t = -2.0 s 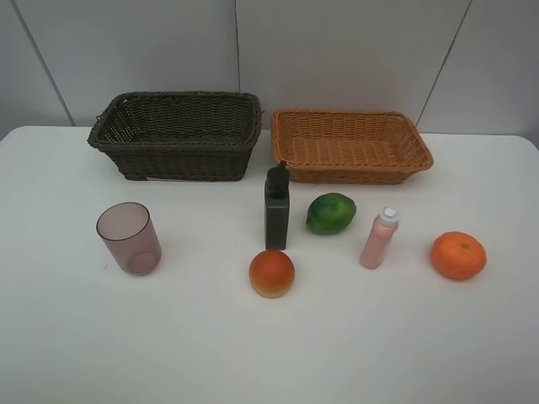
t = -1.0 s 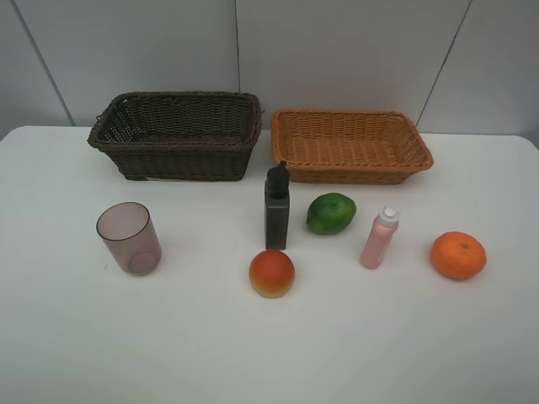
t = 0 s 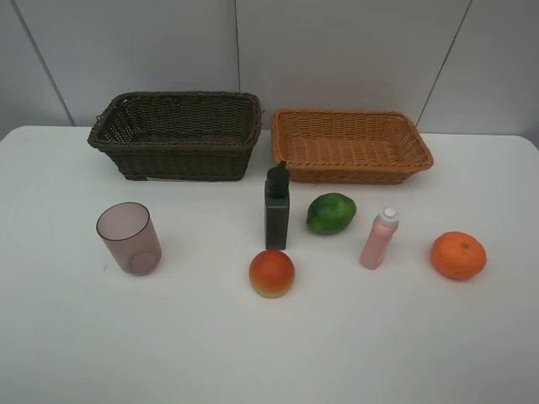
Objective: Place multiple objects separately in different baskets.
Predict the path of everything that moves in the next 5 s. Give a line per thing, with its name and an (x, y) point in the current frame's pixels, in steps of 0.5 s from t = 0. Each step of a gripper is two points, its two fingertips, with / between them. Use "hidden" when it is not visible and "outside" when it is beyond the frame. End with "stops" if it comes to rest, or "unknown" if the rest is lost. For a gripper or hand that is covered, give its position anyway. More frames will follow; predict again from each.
black gripper: outside outside (473, 167)/(513, 173) (442, 199)/(508, 200) (439, 214)/(507, 211) (435, 233)/(502, 227) (429, 251)/(492, 245) (424, 253)/(485, 247) (423, 249)/(484, 242) (424, 250)/(484, 244) (424, 259)/(479, 253)

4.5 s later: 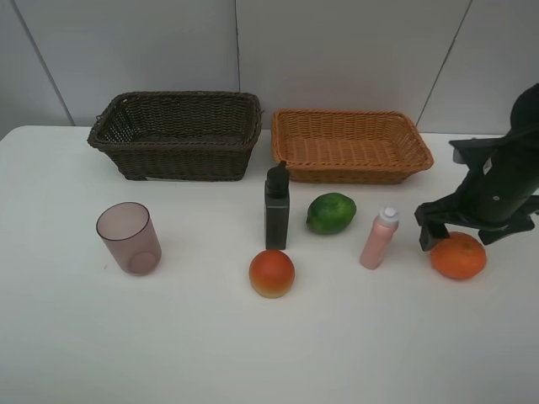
orange tangerine: (458, 255) (454, 255) (451, 256) (452, 253) (471, 204) (441, 156) (394, 114) (362, 128) (349, 148) stops
black gripper: (424, 250)/(484, 244) (424, 260)/(479, 254) (423, 269)/(473, 263) (424, 267)/(476, 260) (440, 219)/(498, 213) (412, 170)/(467, 162) (369, 126)/(417, 115) (341, 136)/(382, 125) (331, 151)/(373, 140) (328, 150)/(377, 136) (329, 161)/(383, 144)

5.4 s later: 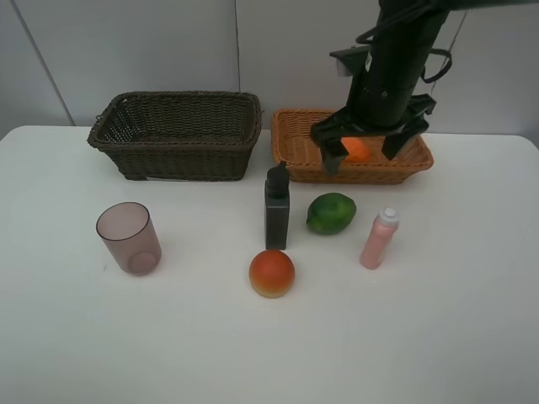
pink bottle with white cap: (379, 238) (379, 238) (379, 238) (379, 238) (379, 238) (379, 238) (379, 238) (383, 218) (343, 157) (261, 107) (220, 106)
black gripper: (330, 174)/(389, 158) (342, 197)/(401, 177) (348, 211)/(412, 201) (351, 235)/(418, 235) (351, 241)/(414, 246) (359, 245)/(400, 249) (365, 245)/(391, 247) (370, 227)/(397, 225) (330, 167)/(357, 160) (250, 116)/(275, 108) (209, 112)/(234, 105)

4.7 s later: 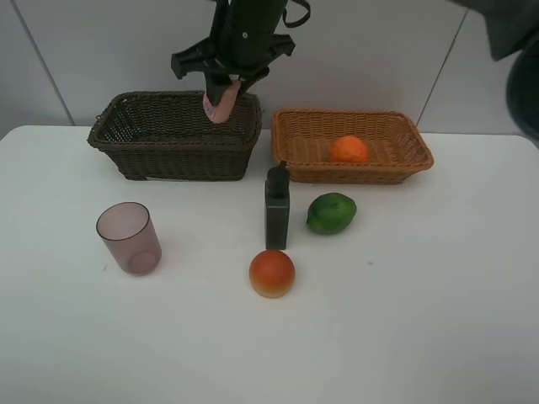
pink bottle with white cap: (223, 98) (218, 112) (213, 126) (205, 135) (194, 137) (188, 138) stops
black gripper: (214, 106)/(237, 98) (206, 116)/(232, 110) (197, 126)/(228, 122) (196, 129)/(235, 125) (204, 123)/(255, 116) (215, 120)/(276, 114) (246, 161)/(310, 152) (249, 179)/(312, 171) (246, 193)/(309, 186) (251, 199)/(304, 193) (260, 208)/(298, 203)

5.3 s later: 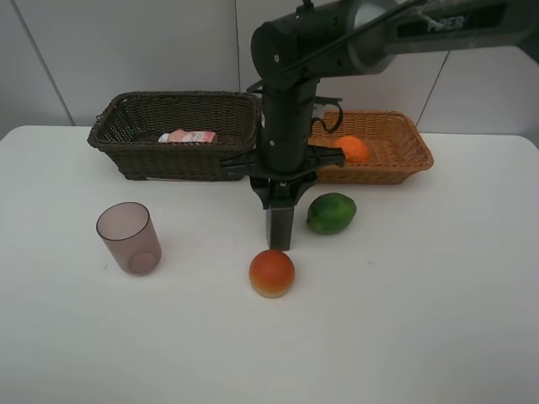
black rectangular bottle: (280, 210) (277, 202) (265, 173) (239, 109) (223, 87) (223, 104) (226, 124) (231, 131) (235, 135) stops
black gripper: (266, 209)/(294, 205) (263, 201)/(291, 196) (251, 171)/(279, 165) (226, 108)/(253, 102) (210, 91)/(235, 84) (211, 107)/(234, 102) (213, 124)/(238, 119) (213, 125)/(244, 121) (208, 100)/(260, 97) (235, 114)/(289, 111) (263, 136)/(321, 133)

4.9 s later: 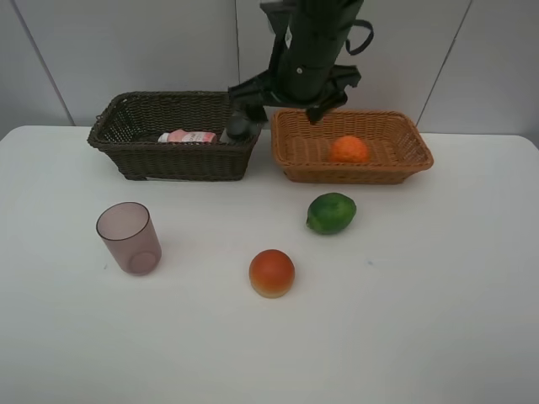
green lime: (331, 213) (331, 213) (331, 213) (331, 213) (331, 213) (331, 213) (333, 214) (335, 212) (343, 194) (331, 143) (314, 116)
black gripper: (257, 126)/(313, 123) (297, 185)/(359, 188) (295, 190)/(357, 206) (303, 196)/(362, 214) (302, 209)/(359, 226) (302, 219)/(356, 235) (306, 222)/(352, 235) (308, 221)/(354, 232) (316, 211)/(367, 208) (303, 162)/(354, 153) (288, 131)/(334, 127)

